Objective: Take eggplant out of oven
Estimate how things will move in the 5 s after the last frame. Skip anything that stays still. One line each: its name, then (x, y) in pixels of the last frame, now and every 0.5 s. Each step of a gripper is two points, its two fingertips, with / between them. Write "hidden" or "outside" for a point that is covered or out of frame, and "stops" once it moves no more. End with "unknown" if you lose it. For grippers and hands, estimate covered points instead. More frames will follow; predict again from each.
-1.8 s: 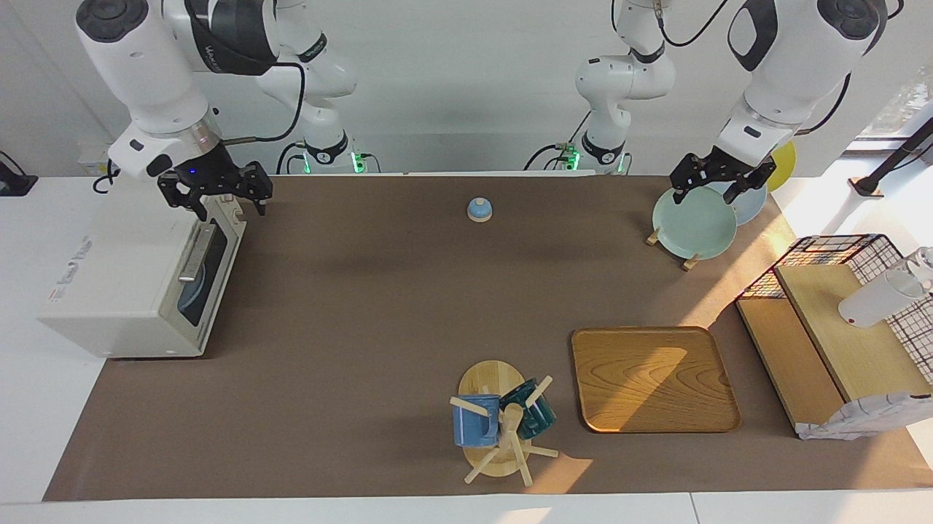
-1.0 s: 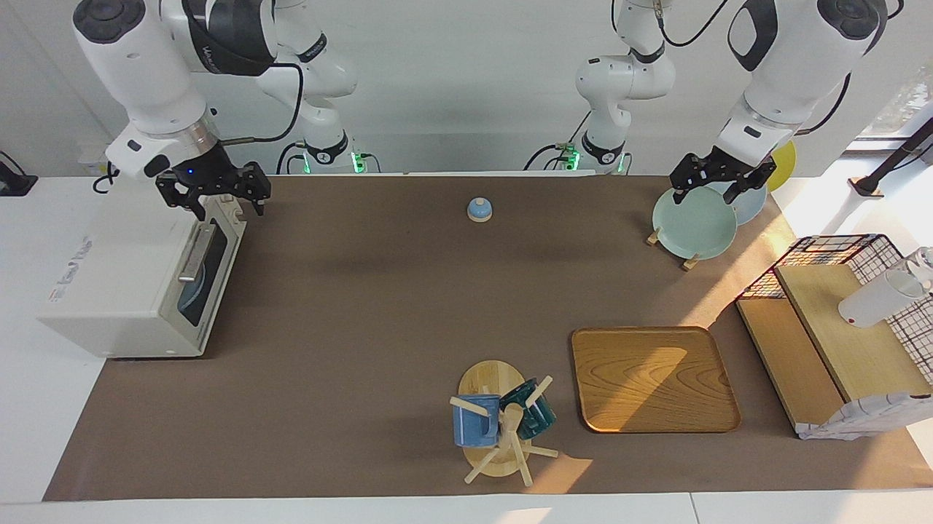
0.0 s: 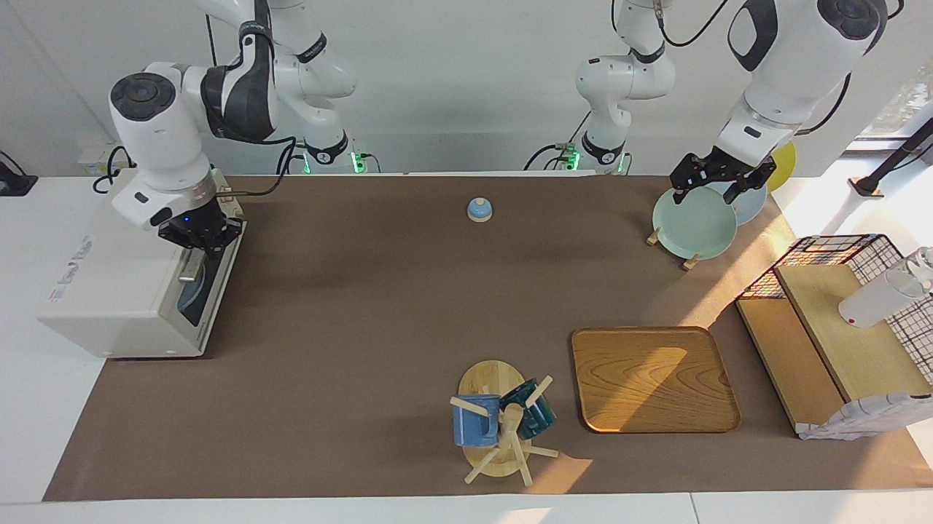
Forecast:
toaster oven door: (207, 275) (207, 275) (207, 275) (221, 280) (242, 287) (252, 293) stops
light blue plate: (178, 284) (178, 284) (178, 284) (180, 284) (193, 284) (202, 285) (204, 285) (204, 285) (204, 285) (206, 285) (236, 287)
dark purple eggplant: hidden hidden hidden (173, 284) (185, 285) (197, 288) (200, 288) (200, 288) (200, 288) (202, 288) (229, 288)
robot's right gripper: (205, 257)/(206, 257) (197, 258)/(197, 258) (199, 257)/(199, 257) (254, 273)/(254, 273) (283, 294)/(283, 294) (293, 306)/(294, 306) (313, 297)/(325, 298) (266, 279)/(308, 282) (234, 277)/(275, 278) (243, 284)/(261, 284) (268, 279)/(269, 279)

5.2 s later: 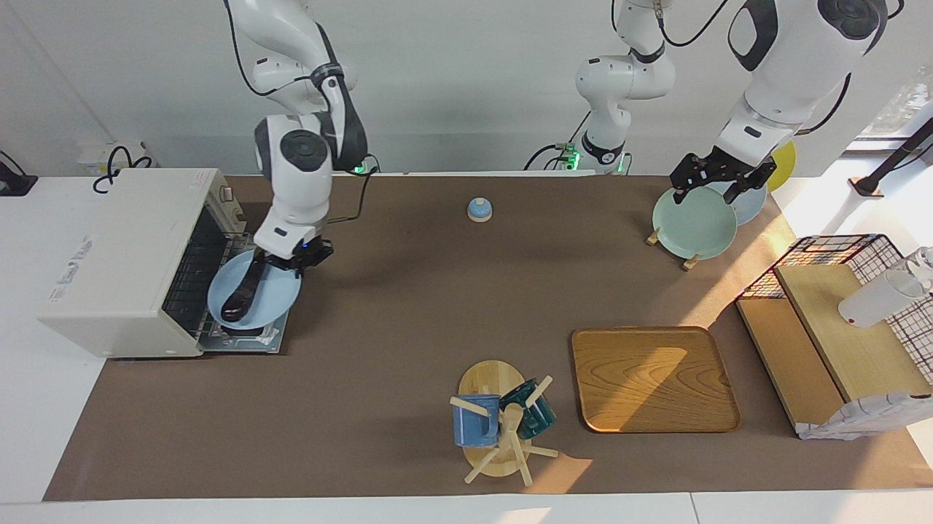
toaster oven door: (254, 294) (254, 294) (254, 294) (254, 294) (254, 294) (254, 294) (254, 294) (254, 294) (253, 293) (246, 288) (223, 280)
light blue plate: (254, 290) (392, 258) (470, 275) (485, 274) stops
dark purple eggplant: (245, 288) (376, 255) (456, 270) (475, 270) (486, 275) (487, 275) (487, 276) (486, 275) (485, 275) (485, 275) (508, 290)
robot's left gripper: (680, 201)/(727, 200) (683, 201)/(730, 199) (698, 205)/(744, 202) (702, 208)/(749, 205) (697, 212)/(745, 210) (601, 229)/(647, 237) (496, 251)/(536, 266) (458, 263)/(493, 277) (461, 267)/(496, 280) (468, 272)/(490, 280) (498, 285)/(510, 288)
robot's right gripper: (325, 272)/(326, 272) (449, 253)/(450, 253) (504, 273)/(505, 273) (517, 275)/(526, 275) (461, 283)/(470, 283) (364, 294)/(365, 294) (317, 306)/(318, 306) (309, 303)/(309, 303) (296, 303)/(296, 303) (282, 291)/(282, 291) (240, 269)/(241, 269)

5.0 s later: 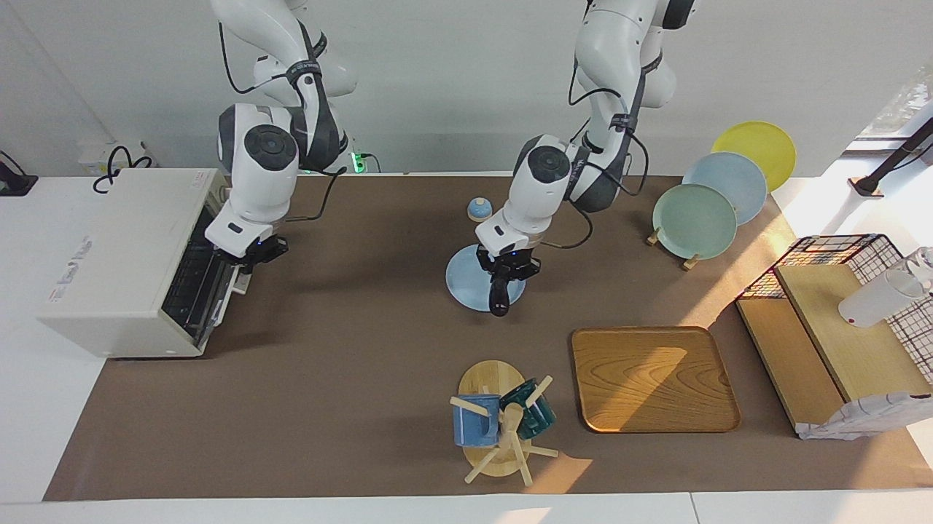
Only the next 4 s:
dark purple eggplant: (500, 287) (592, 321) (650, 363) (661, 378) stops
robot's left gripper: (493, 284)/(505, 287) (574, 312)/(587, 313) (637, 353)/(648, 352) (648, 376)/(659, 375) (644, 372)/(675, 370) (698, 308)/(741, 304) (701, 224)/(747, 220) (674, 217)/(717, 215) (676, 210)/(721, 207)
robot's right gripper: (243, 271)/(244, 271) (208, 260)/(209, 260) (203, 223)/(218, 223) (200, 218)/(251, 214) (224, 222)/(276, 216) (220, 219)/(271, 214) (211, 217)/(263, 213) (205, 210)/(258, 206) (203, 209)/(256, 205)

